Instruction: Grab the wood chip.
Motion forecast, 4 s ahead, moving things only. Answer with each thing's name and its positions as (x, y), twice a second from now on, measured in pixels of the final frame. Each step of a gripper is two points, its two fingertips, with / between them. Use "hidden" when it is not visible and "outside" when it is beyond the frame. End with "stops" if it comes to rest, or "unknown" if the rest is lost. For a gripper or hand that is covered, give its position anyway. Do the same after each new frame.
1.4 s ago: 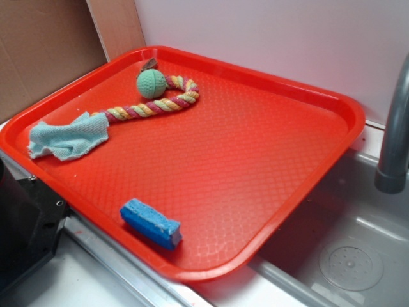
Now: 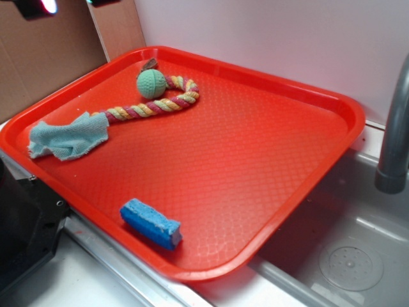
brown wood chip: (148, 67) (148, 67) (148, 67) (147, 67) (142, 69) (137, 71) (126, 52) (113, 29) (105, 15)
robot's right gripper: (56, 21)/(109, 10) (84, 44)/(130, 35) (102, 60)/(142, 50) (126, 74)/(163, 65) (130, 75)/(161, 68) (130, 68)/(148, 65) (120, 30)/(138, 25) (118, 10)/(139, 5) (123, 20)/(142, 19)

